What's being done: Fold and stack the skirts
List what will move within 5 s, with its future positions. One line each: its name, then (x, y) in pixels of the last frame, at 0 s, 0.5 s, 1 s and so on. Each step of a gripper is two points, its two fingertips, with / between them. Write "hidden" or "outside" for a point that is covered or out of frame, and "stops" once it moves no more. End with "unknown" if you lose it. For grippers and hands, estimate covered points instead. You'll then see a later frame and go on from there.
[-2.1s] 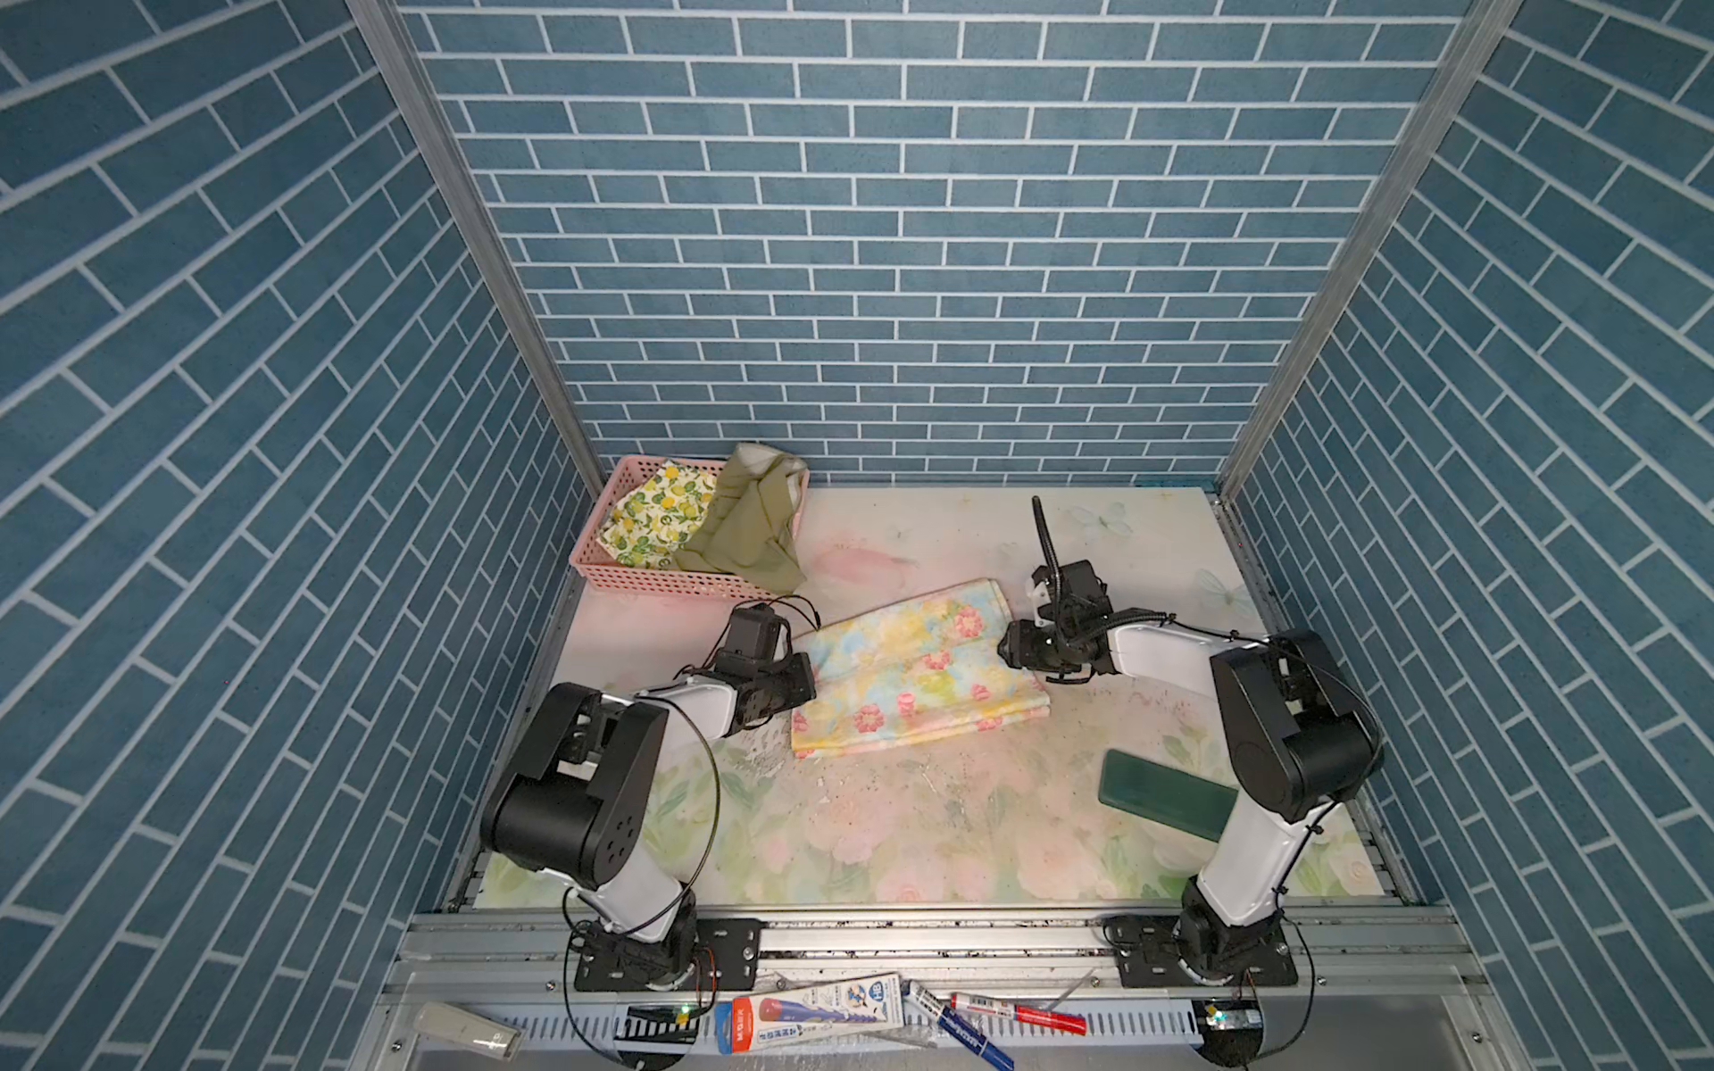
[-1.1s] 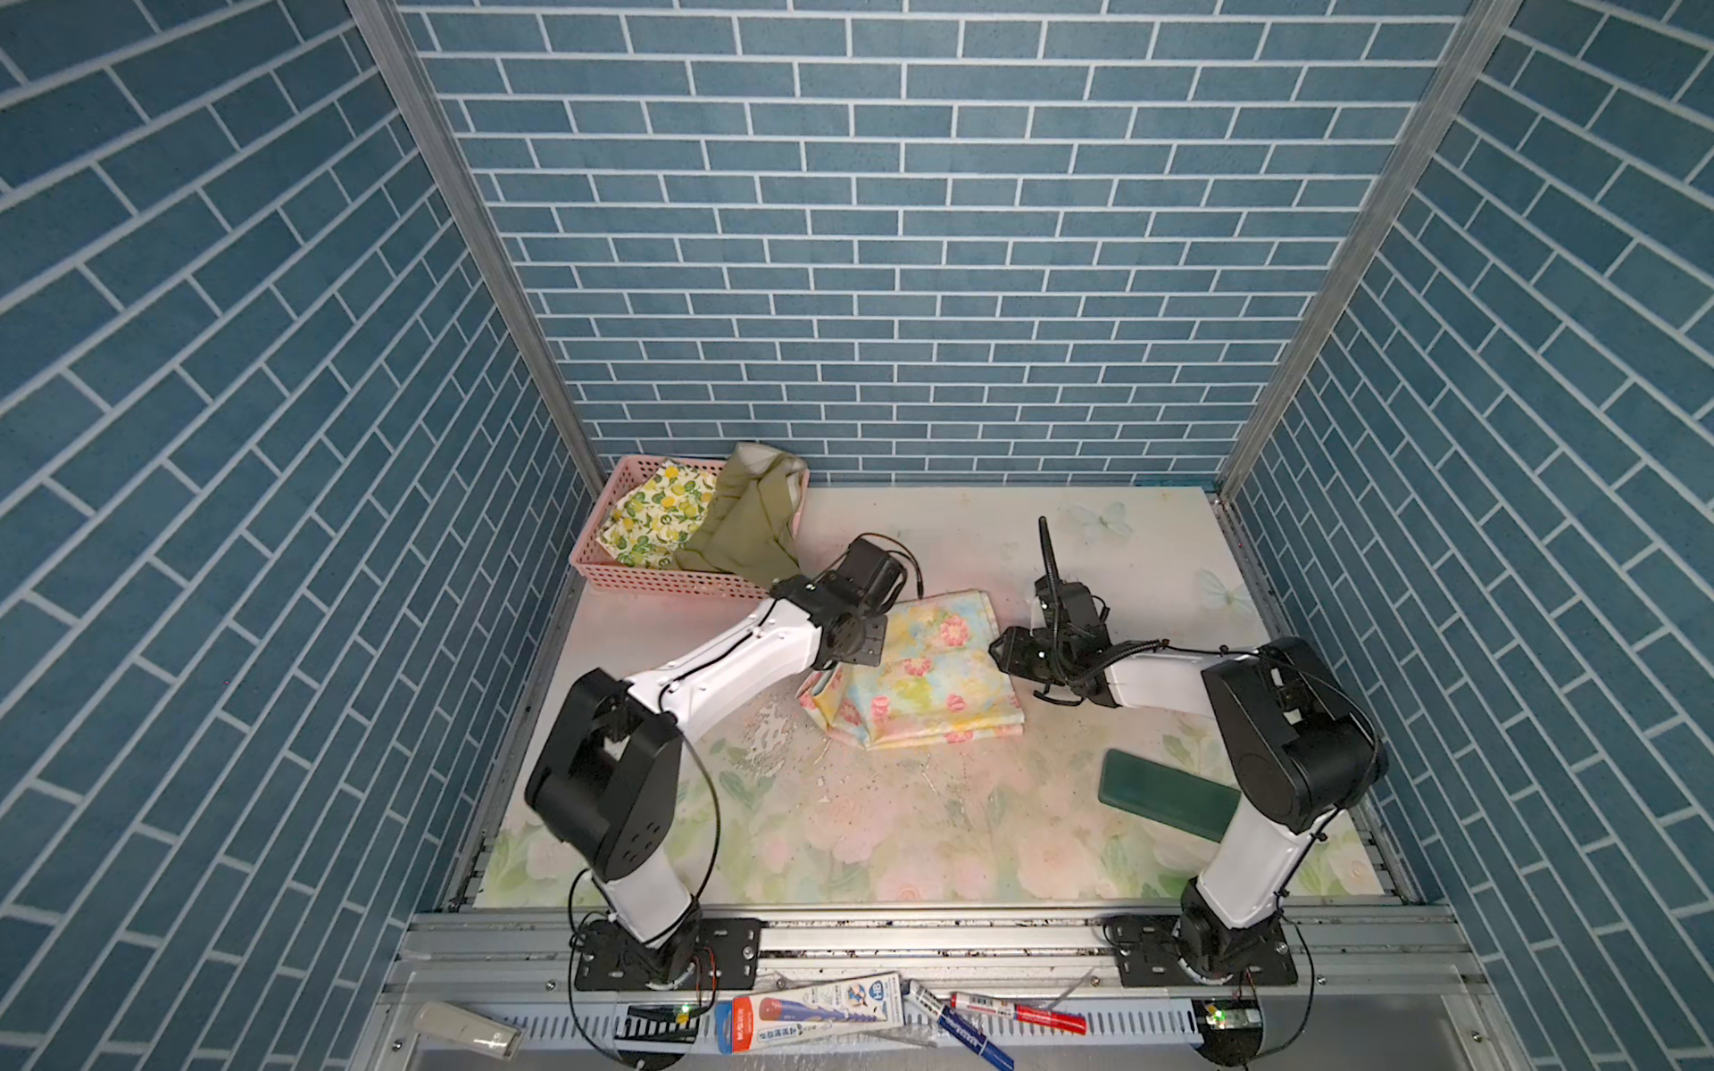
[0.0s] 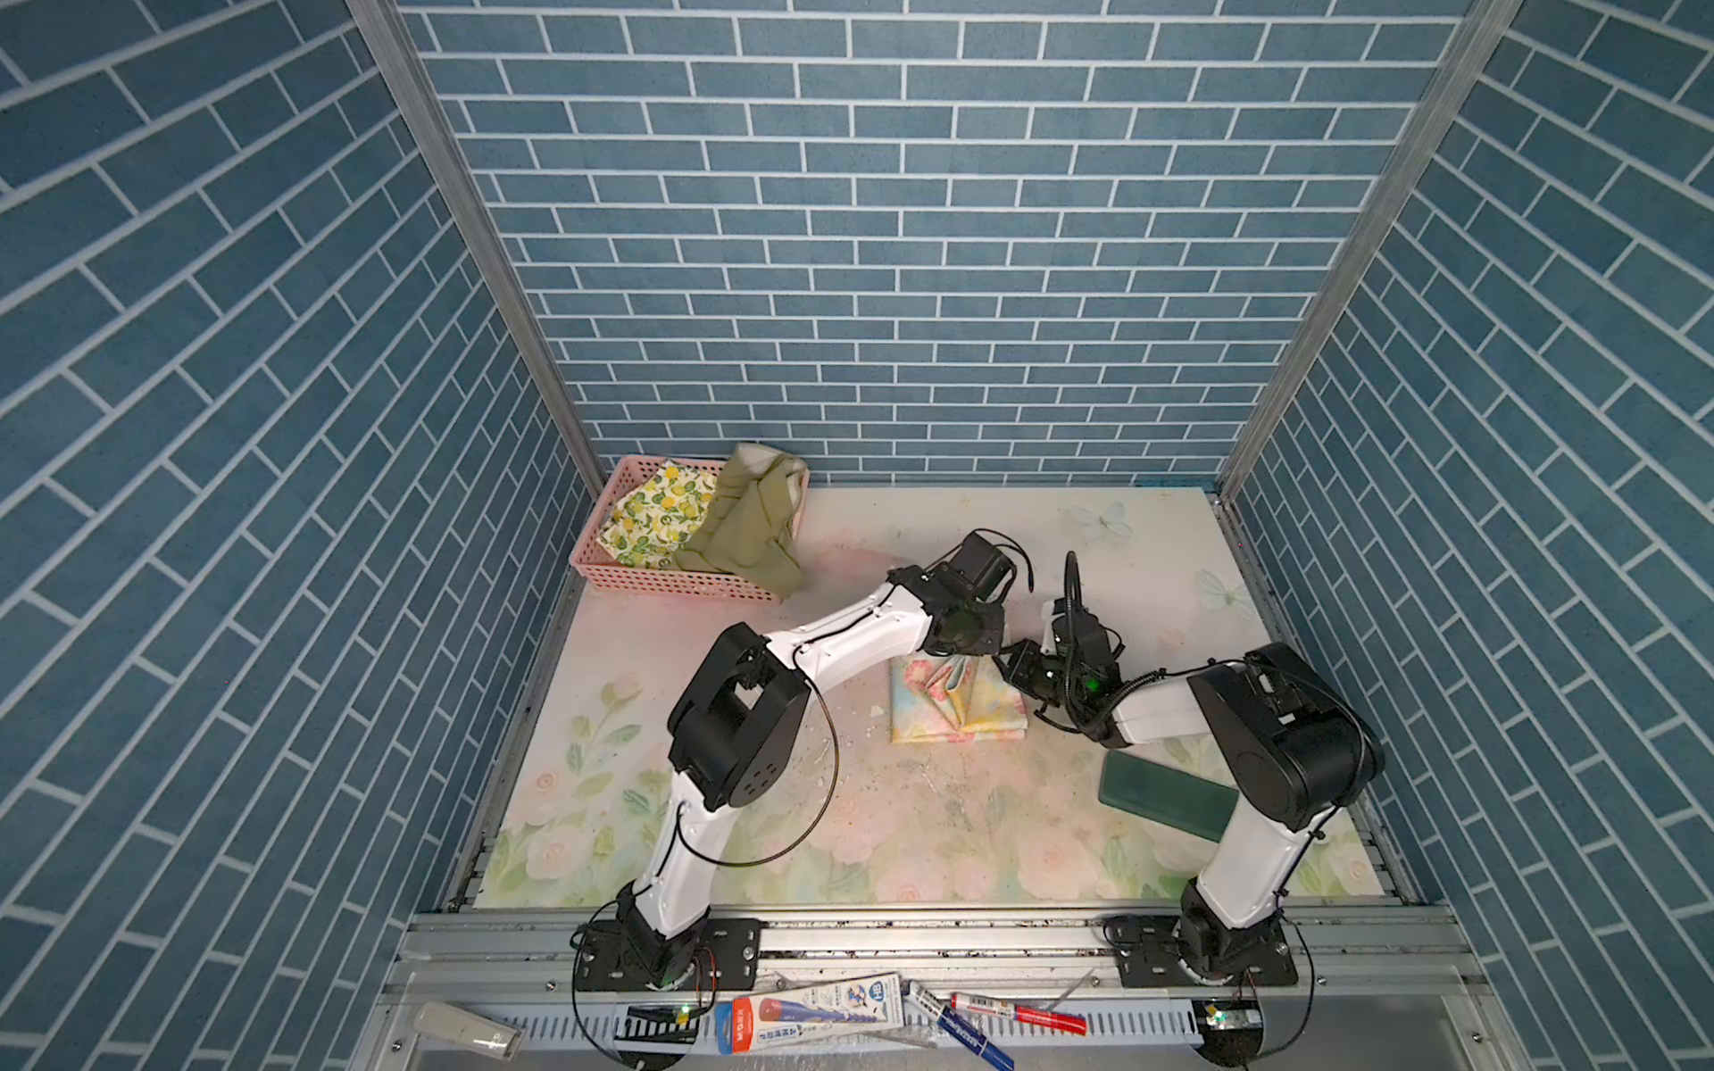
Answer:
pastel floral skirt: (953, 675) (953, 675) (953, 675) (953, 675) (953, 675) (953, 675) (953, 675) (953, 675) (946, 674) (956, 665) (1033, 610)
robot's left gripper: (982, 638)/(985, 639) (972, 631)/(1028, 624) (920, 610)/(977, 601) (870, 656)/(929, 655) (864, 664)/(923, 664) (871, 659)/(928, 658) (885, 647)/(939, 645) (894, 638)/(942, 637) (902, 629)/(947, 629) (893, 633)/(947, 633) (867, 638)/(924, 643)
robot's right gripper: (994, 656)/(1002, 661) (1011, 657)/(1032, 672) (1040, 669)/(1066, 685) (990, 652)/(1019, 659) (1007, 670)/(1038, 674) (1019, 646)/(1054, 653) (987, 642)/(1023, 652) (972, 622)/(1001, 629) (961, 630)/(978, 633) (969, 641)/(971, 641) (1078, 582)/(1081, 584)

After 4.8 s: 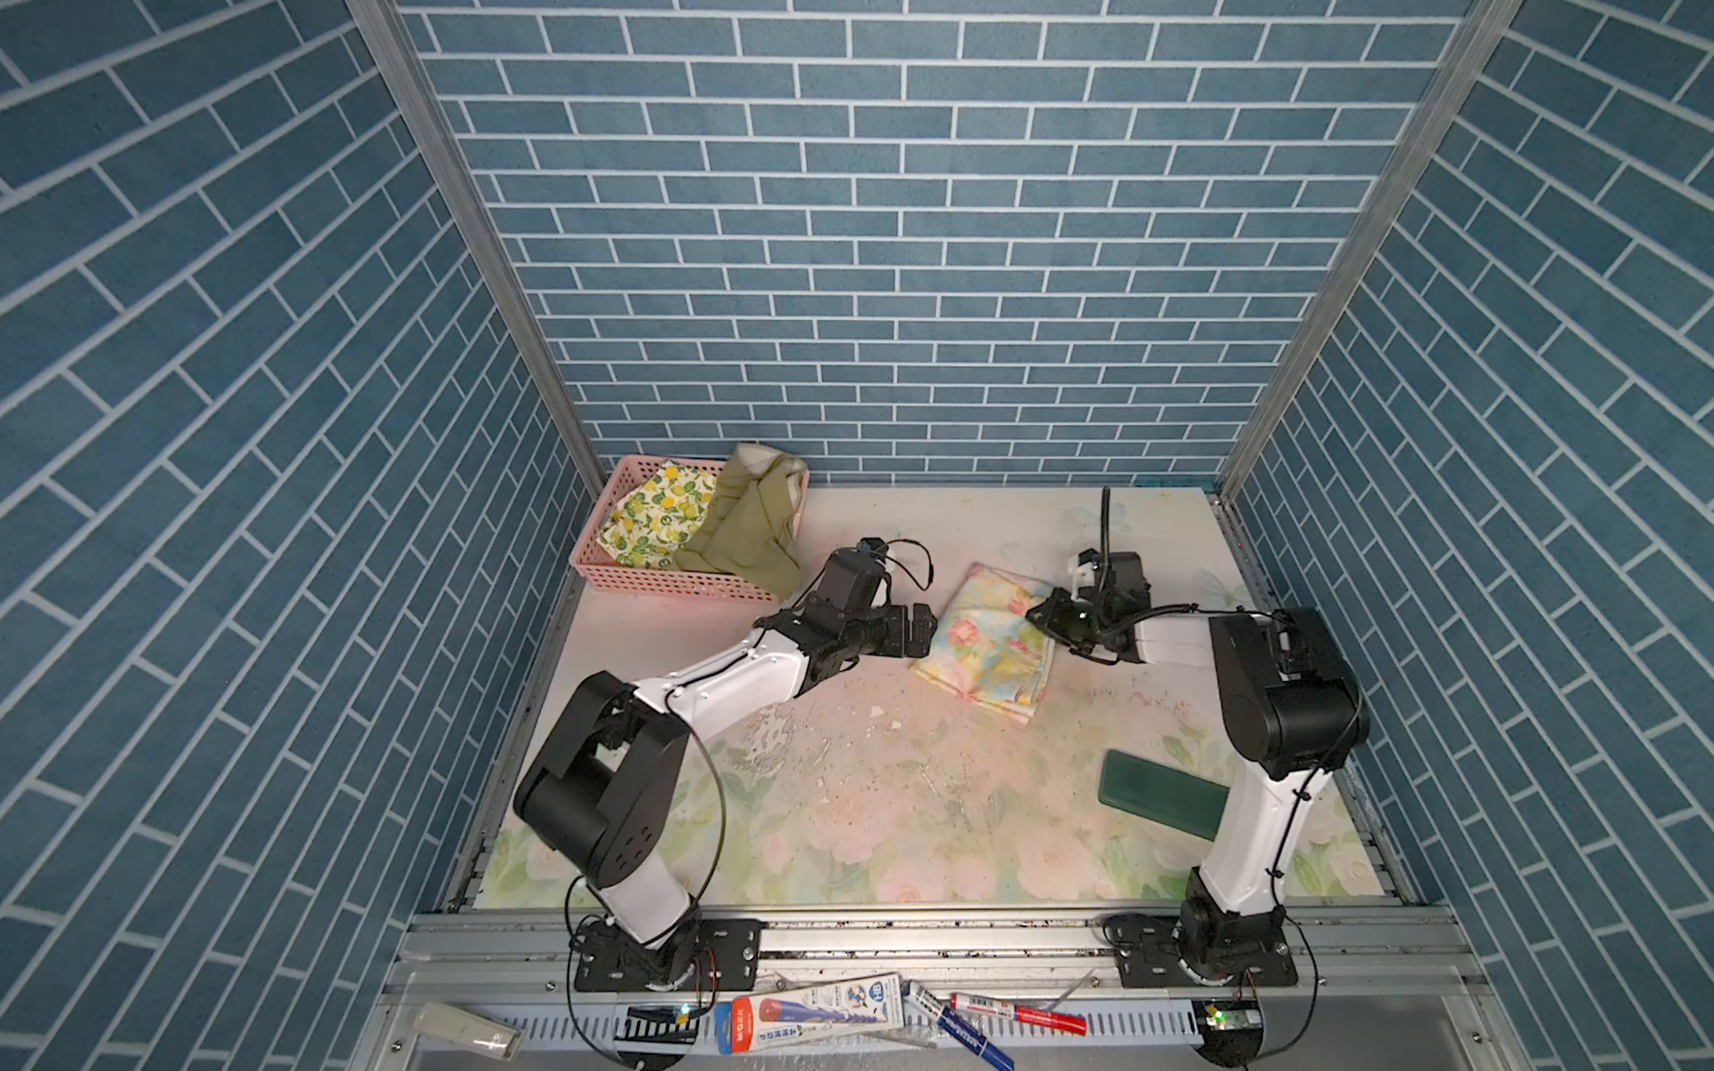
pastel floral skirt: (994, 640) (1111, 549) (1127, 540) (1137, 536) stops
robot's left gripper: (877, 621)/(935, 624) (871, 648)/(927, 654) (879, 649)/(933, 654) (878, 650)/(932, 654) (875, 654)/(929, 656) (854, 595)/(917, 596) (754, 499)/(822, 499) (697, 502)/(754, 498) (722, 526)/(770, 518) (747, 509)/(748, 509) (752, 459)/(753, 459)
robot's right gripper: (1031, 613)/(1034, 615) (1159, 526)/(1161, 529) (1180, 536)/(1182, 539) (1186, 540)/(1187, 544) (1182, 531)/(1201, 583) (1189, 552)/(1236, 598) (1060, 599)/(1111, 606) (993, 636)/(1038, 616) (948, 667)/(986, 629) (944, 665)/(981, 625) (965, 643)/(1007, 610)

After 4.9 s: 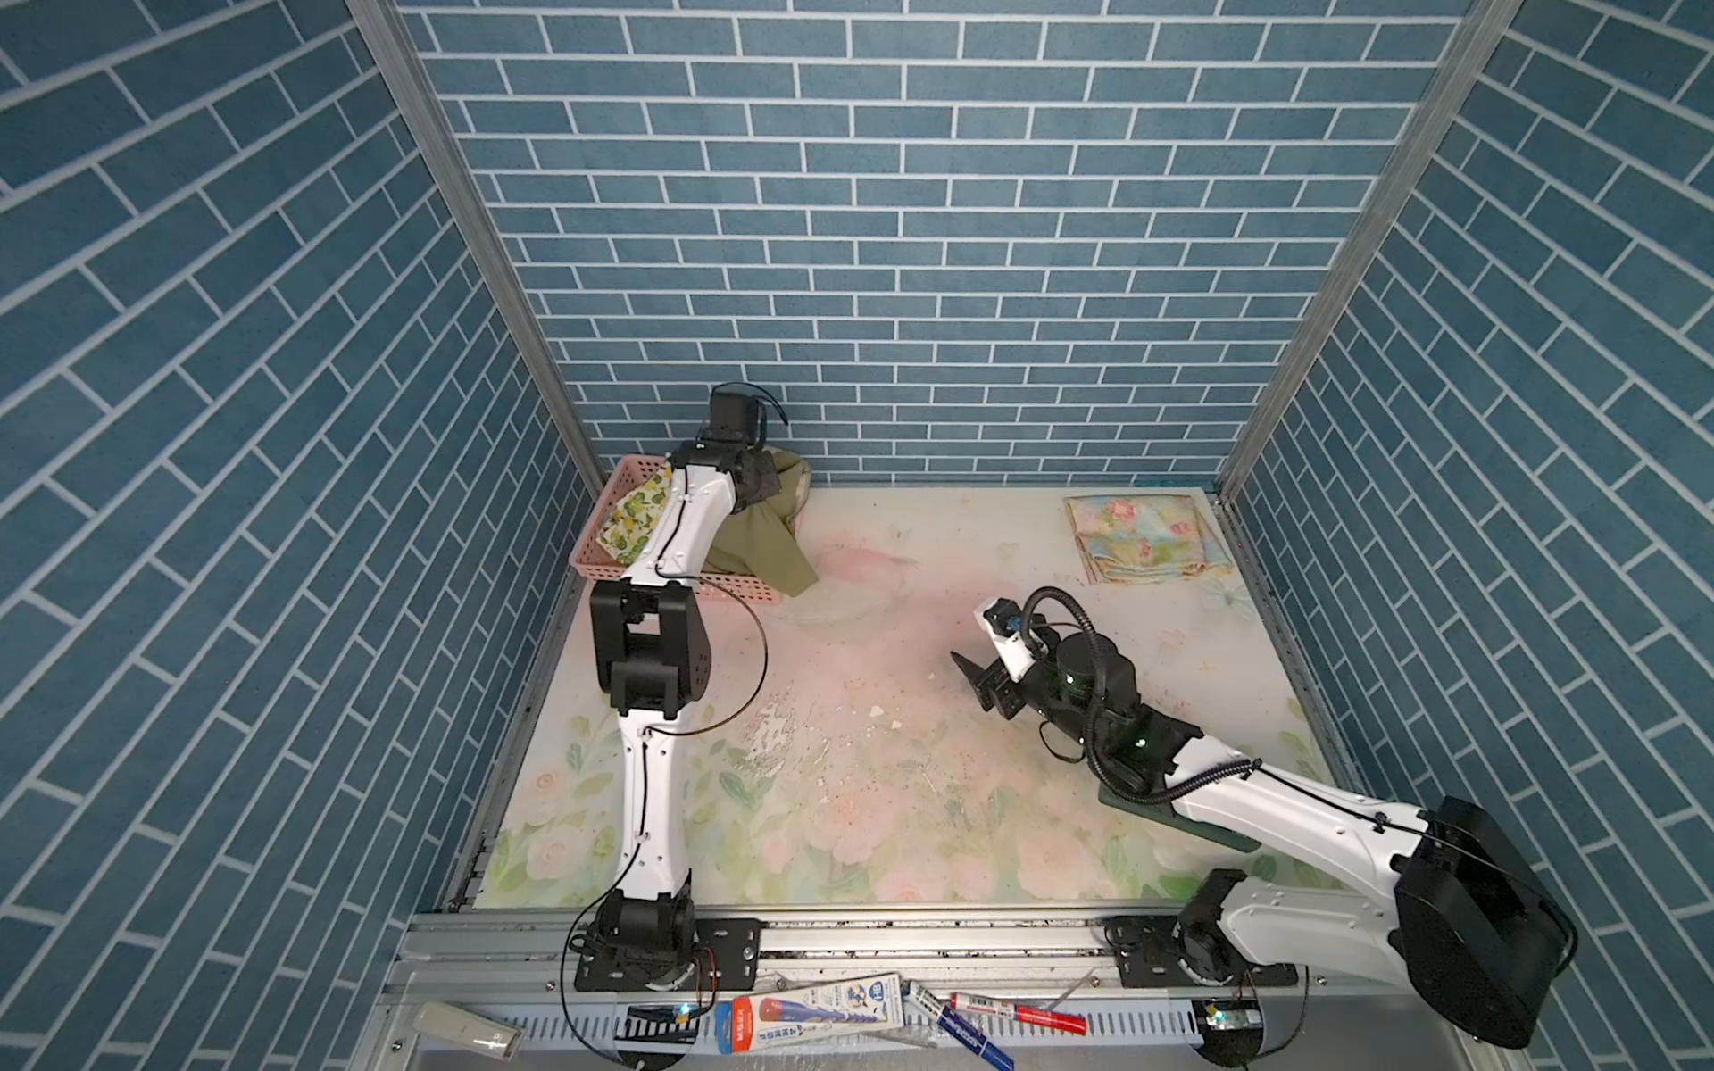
olive green skirt: (758, 525) (808, 506) (958, 543) (1007, 632) (983, 672) (983, 672) (981, 672) (978, 668) (982, 668) stops
robot's left gripper: (752, 484)/(753, 484) (829, 379)/(830, 379) (975, 414)/(975, 414) (867, 494)/(911, 494) (858, 585)/(910, 588) (828, 629)/(882, 631) (790, 646)/(843, 640) (796, 640)/(848, 632) (819, 622)/(865, 606) (837, 616)/(879, 591) (885, 592)/(892, 588)
robot's right gripper: (956, 651)/(996, 615) (1018, 606)/(1068, 591) (1116, 591)/(1170, 602) (1119, 607)/(1172, 622) (1072, 616)/(1119, 626) (969, 628)/(1012, 622) (906, 618)/(946, 607) (927, 604)/(929, 604) (972, 563)/(972, 562) (1002, 589)/(1003, 588) (1009, 587)/(1010, 586)

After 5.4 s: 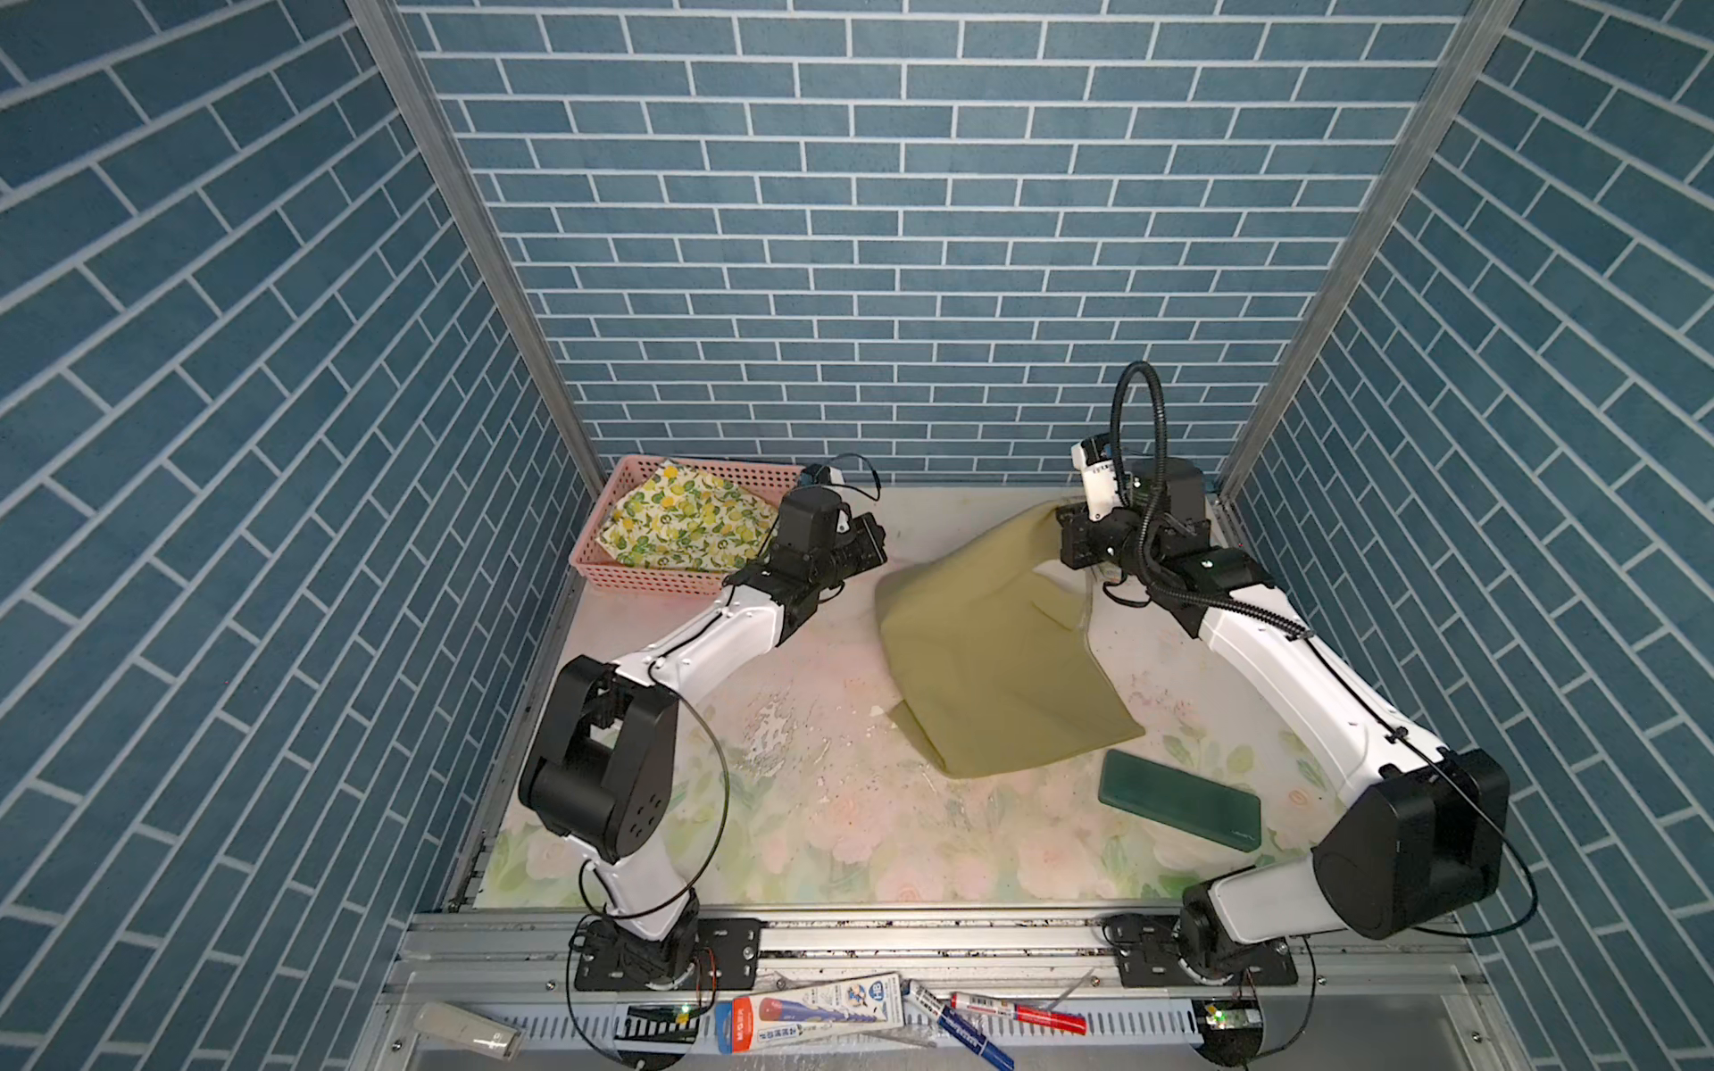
olive green skirt: (999, 653) (1036, 624) (1028, 648) (1028, 648) (1025, 643) (1006, 639) (978, 645) (971, 644) (969, 643) (967, 629) (965, 605)
robot's left gripper: (882, 531)/(884, 530) (846, 601)/(882, 591) (873, 663)/(913, 660) (890, 710)/(929, 714) (905, 704)/(906, 705) (867, 649)/(869, 649) (828, 610)/(829, 610) (824, 609)/(825, 609) (822, 615)/(823, 615) (821, 608)/(822, 608) (802, 504)/(803, 504)
robot's right gripper: (1056, 512)/(1057, 512) (1069, 458)/(1070, 458) (1106, 508)/(1163, 511) (1122, 559)/(1179, 565) (1123, 601)/(1180, 607) (1080, 676)/(1130, 681) (1043, 701)/(1085, 708) (1016, 742)/(1048, 744) (1019, 760)/(1050, 761) (1043, 729)/(1044, 729) (1144, 539)/(1146, 539)

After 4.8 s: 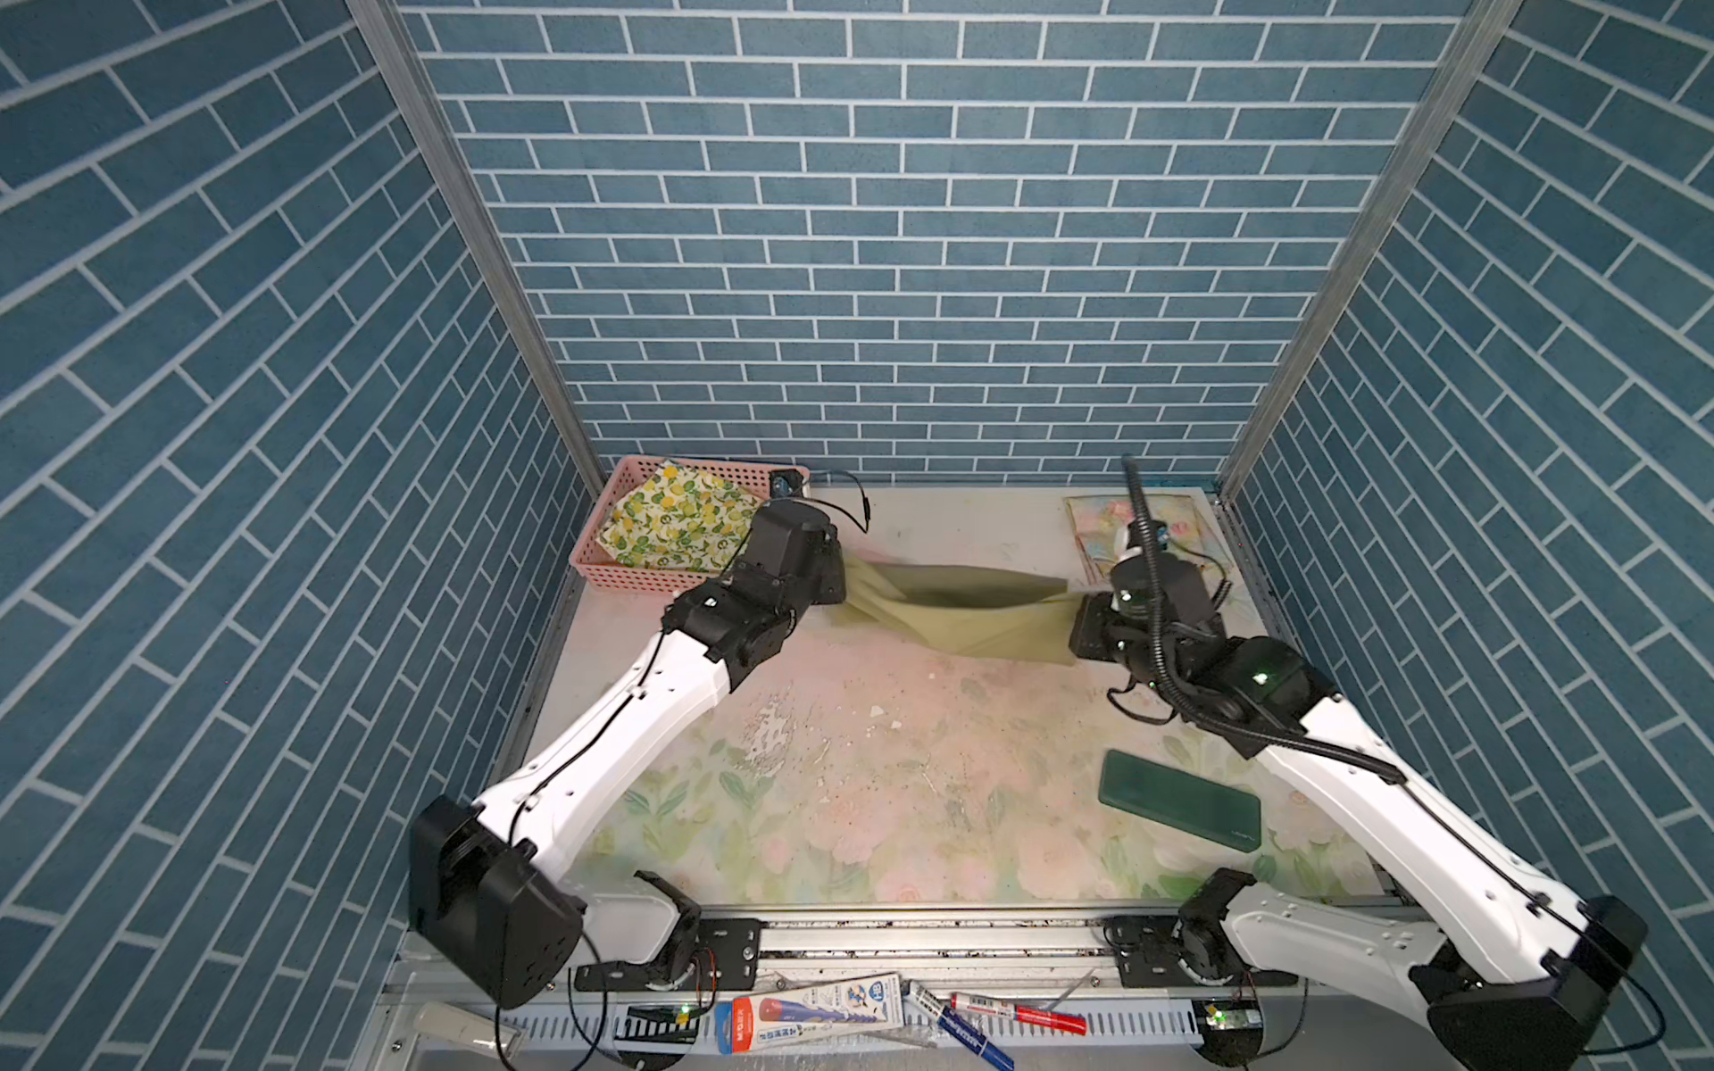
robot's left gripper: (816, 549)/(818, 549) (800, 495)/(802, 495) (826, 525)/(828, 525) (850, 544)/(852, 544) (797, 572)/(843, 567) (795, 597)/(851, 594) (803, 697)/(855, 700) (804, 703)/(851, 705) (805, 702)/(851, 704) (841, 719)/(883, 725) (912, 724)/(954, 736)
robot's right gripper: (1092, 601)/(1093, 601) (1169, 502)/(1171, 502) (1190, 517)/(1192, 517) (1178, 491)/(1180, 491) (1007, 480)/(1050, 483) (1043, 545)/(1100, 552) (1049, 602)/(1105, 616) (1049, 667)/(1091, 679) (1065, 701)/(1066, 701) (1102, 653)/(1103, 654) (1128, 614)/(1173, 636)

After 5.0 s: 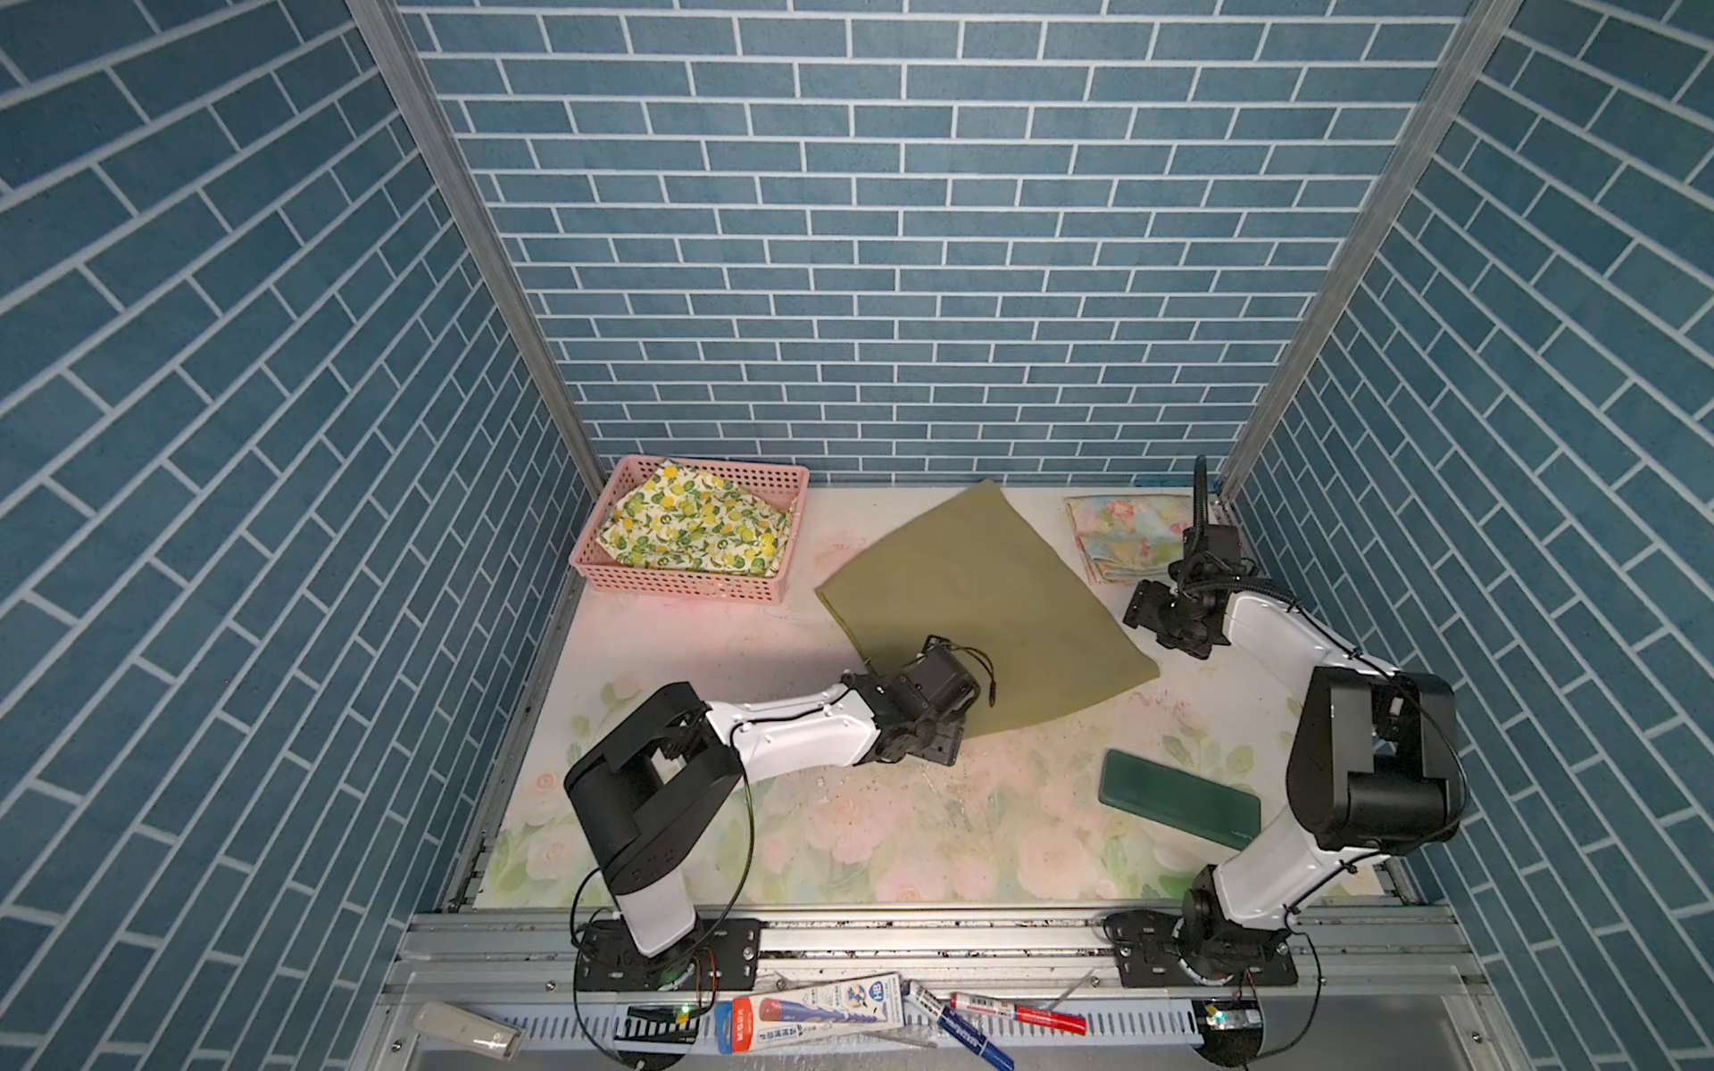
olive green skirt: (980, 616) (980, 616) (980, 616) (991, 618) (994, 619) (990, 622) (984, 634) (980, 651) (976, 669) (973, 676) (970, 682)
robot's left gripper: (912, 724)/(954, 736) (903, 701)/(948, 718) (861, 655)/(907, 668) (848, 617)/(896, 629) (825, 595)/(870, 601) (851, 597)/(853, 597) (839, 631)/(840, 631) (827, 685)/(829, 685) (832, 709)/(834, 709) (837, 741)/(840, 741) (806, 742)/(853, 744)
robot's right gripper: (1128, 614)/(1173, 636) (1123, 661)/(1158, 689) (1128, 677)/(1129, 678) (1151, 661)/(1152, 662) (1150, 661)/(1151, 662) (1148, 659)/(1149, 660) (1145, 647)/(1145, 647) (1127, 626)/(1135, 631) (1116, 618)/(1152, 643) (1106, 629)/(1123, 644) (1100, 631)/(1100, 632)

